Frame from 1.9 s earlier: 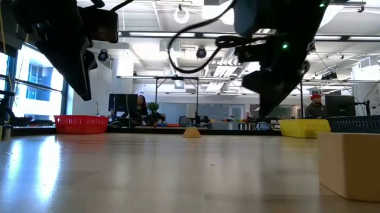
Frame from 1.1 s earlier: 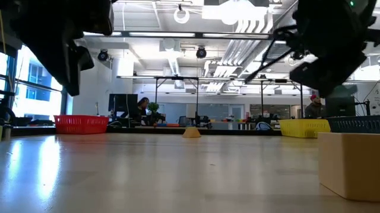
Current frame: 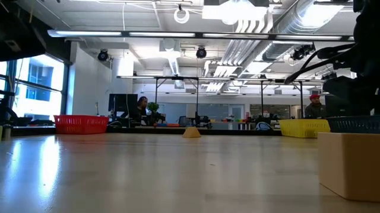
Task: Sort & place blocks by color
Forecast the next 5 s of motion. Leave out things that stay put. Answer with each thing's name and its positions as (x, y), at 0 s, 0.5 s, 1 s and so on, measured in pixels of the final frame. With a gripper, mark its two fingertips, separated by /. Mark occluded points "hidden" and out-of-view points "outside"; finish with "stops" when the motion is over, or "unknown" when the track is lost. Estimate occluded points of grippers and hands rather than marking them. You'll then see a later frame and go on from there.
yellow block: hidden hidden (1, 134) (3, 140) (21, 139) (49, 132) (88, 120) (173, 91) (180, 59) (190, 27) (201, 9)
robot's left gripper: outside outside (2, 133)/outside (14, 145)/outside (35, 141)/(12, 139) (43, 158)/(28, 161) (118, 134)/(112, 131) (182, 101)/(180, 94) (182, 72)/(178, 60) (204, 30)/(199, 15) (209, 22)/(205, 7)
robot's right gripper: (358, 121)/(379, 116) (332, 102)/(349, 99) (326, 99)/(343, 96) (326, 99)/(343, 96) (326, 99)/(343, 96) (327, 101)/(344, 97) (312, 102)/(325, 100) (289, 101)/(290, 97) (230, 54)/(224, 55) (205, 14)/(195, 22) (202, 6)/(193, 12)

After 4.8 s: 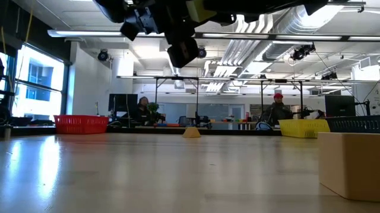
yellow block: (201, 8) (202, 10) (218, 46) (234, 81) (253, 97) (268, 103) (287, 104) (303, 105) hidden hidden hidden
robot's left gripper: (208, 21)/(204, 6) (209, 25)/(205, 9) (212, 60)/(211, 43) (196, 90)/(200, 80) (177, 105)/(180, 101) (151, 113)/(146, 111) (147, 113)/(140, 110) (150, 112)/(143, 111) (150, 112)/(143, 111) (143, 114)/(136, 114) (141, 115)/(135, 115)
robot's right gripper: (203, 7)/(193, 14) (199, 10)/(194, 13) (203, 43)/(201, 45) (227, 86)/(230, 86) (249, 102)/(253, 100) (264, 107)/(268, 104) (285, 101)/(290, 98) (299, 110)/(304, 108) (296, 111)/(306, 108) (286, 108)/(295, 105) (268, 98)/(275, 98)

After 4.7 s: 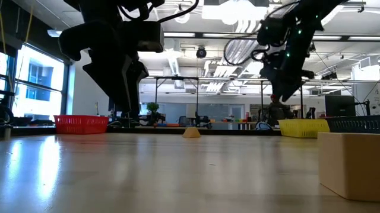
robot's left gripper: (142, 114)/(135, 114) (139, 115)/(133, 115) (140, 115)/(134, 115) (132, 116)/(129, 114) (114, 117)/(107, 112) stops
robot's right gripper: (275, 103)/(283, 102) (269, 94)/(276, 96) (275, 70)/(279, 81) outside/(261, 22) outside outside (340, 22)/(306, 47) (359, 60)/(317, 80) (373, 123)/(329, 126) outside/(344, 136) outside/(340, 134)

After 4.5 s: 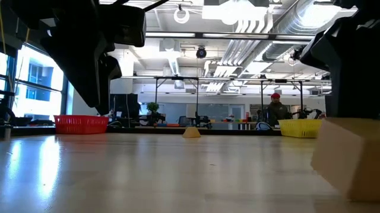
orange prism block: (351, 159) (349, 160) (347, 161) (330, 141) (254, 41) (214, 0) (205, 0) (205, 3) (204, 6) (198, 20) (175, 55)
robot's left gripper: (115, 117)/(108, 112) (115, 117)/(108, 112) (117, 116)/(111, 112) (139, 105)/(129, 100) (185, 65)/(186, 68) (191, 27)/(198, 35) (197, 10)/(205, 17) (198, 14)/(207, 21) (201, 18)/(207, 22) (197, 27)/(202, 32) (175, 59)/(177, 66)
robot's right gripper: outside/(344, 136) outside/(340, 134) (358, 164)/(322, 157) (311, 141)/(301, 141) (223, 16)/(228, 26) outside outside (193, 5)/(200, 8) (192, 9)/(199, 13) (190, 11)/(201, 15) (191, 18)/(203, 21)

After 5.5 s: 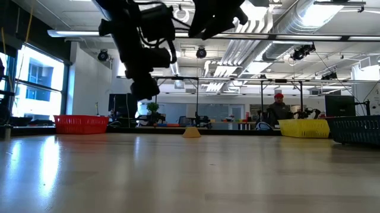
orange prism block: (147, 86) (132, 89) (123, 91) hidden hidden hidden hidden hidden hidden hidden hidden
robot's left gripper: (147, 91)/(149, 96) (129, 92)/(131, 97) (106, 92)/(109, 95) (95, 92)/(99, 96) (94, 94)/(99, 97) (94, 102)/(98, 105) (93, 101)/(99, 105) (99, 107)/(105, 110) (122, 99)/(127, 96) (123, 70)/(124, 62) (122, 67)/(121, 59)
robot's right gripper: (190, 36)/(202, 38) (191, 56)/(202, 58) (185, 52)/(194, 56) (181, 66)/(190, 68) (179, 88)/(188, 91) (180, 96)/(188, 98) (182, 100)/(190, 101) (180, 100)/(187, 101) (191, 109)/(194, 109) (190, 115)/(191, 114) (191, 121)/(192, 119)

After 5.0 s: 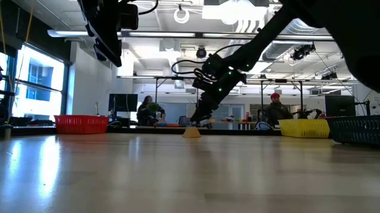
small yellow block: hidden hidden hidden hidden hidden (195, 123) (216, 101) (251, 99) (287, 96) (297, 111) hidden
robot's left gripper: (122, 67)/(121, 59) (124, 66)/(124, 58) (124, 66)/(124, 58) (124, 66)/(124, 58) (124, 66)/(124, 58) (124, 66)/(124, 58) (124, 66)/(124, 58) (123, 64)/(121, 56) (119, 61)/(115, 51) (108, 55)/(97, 41) (91, 48)/(72, 30)
robot's right gripper: (191, 121)/(192, 119) (184, 103)/(186, 103) (186, 120)/(188, 119) (189, 131)/(190, 130) (189, 130)/(190, 130) (195, 122)/(196, 122) (215, 100)/(216, 101) (249, 98)/(251, 98) (284, 96)/(288, 95) (292, 108)/(300, 106) (285, 108)/(297, 108)

